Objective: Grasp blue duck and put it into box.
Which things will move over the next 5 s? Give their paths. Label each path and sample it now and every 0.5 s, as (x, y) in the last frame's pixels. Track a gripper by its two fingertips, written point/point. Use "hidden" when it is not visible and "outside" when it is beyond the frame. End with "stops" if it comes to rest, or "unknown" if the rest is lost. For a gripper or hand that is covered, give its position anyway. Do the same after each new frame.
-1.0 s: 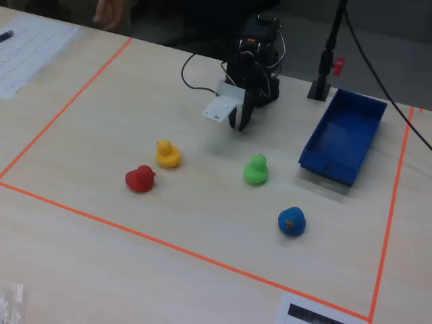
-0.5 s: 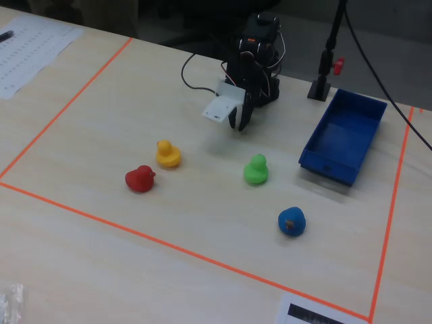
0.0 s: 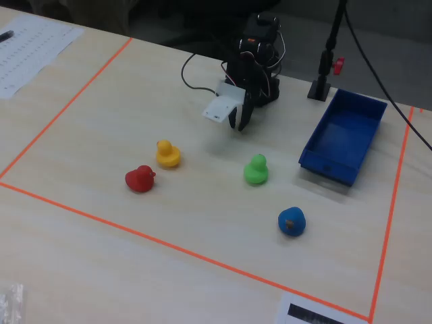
blue duck: (292, 221) (292, 221) (292, 221) (292, 221) (292, 221) (292, 221) (292, 199) (293, 161) (294, 123) (316, 107) (342, 117)
gripper: (235, 129)/(237, 130) (235, 129)/(237, 129) (235, 129)/(236, 129) (233, 113)/(241, 116) (267, 159)/(296, 166) (279, 211)/(309, 220) (286, 221)/(309, 229) (289, 218)/(293, 219) (290, 118)/(293, 119) (306, 102)/(308, 102) (342, 104)/(344, 104)

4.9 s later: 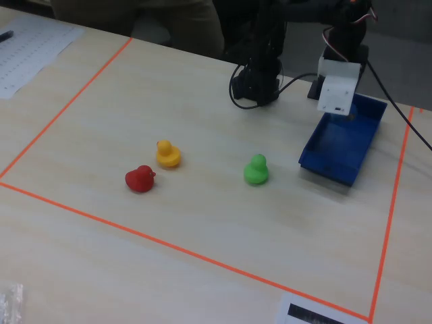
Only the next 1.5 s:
blue duck: (343, 109) (338, 145) stops
gripper: (338, 102)/(339, 102) (333, 123)/(348, 126) (274, 123)/(280, 125) (227, 130)/(227, 130)

